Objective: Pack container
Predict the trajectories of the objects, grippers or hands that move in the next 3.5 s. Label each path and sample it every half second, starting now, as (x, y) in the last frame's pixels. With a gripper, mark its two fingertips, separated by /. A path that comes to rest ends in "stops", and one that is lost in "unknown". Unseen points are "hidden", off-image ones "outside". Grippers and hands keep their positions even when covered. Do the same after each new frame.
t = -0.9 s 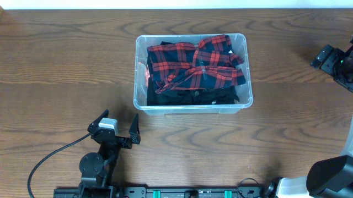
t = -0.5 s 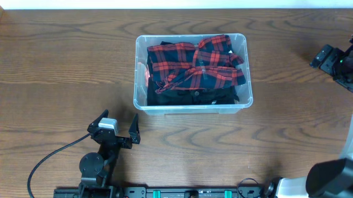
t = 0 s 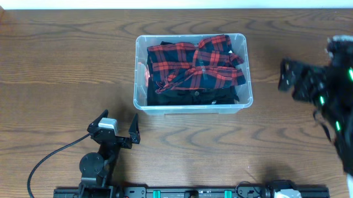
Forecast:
robot's right gripper: (285, 63)/(323, 70) (273, 97)/(312, 90) (253, 110)/(286, 102) (251, 112)/(281, 106) stops

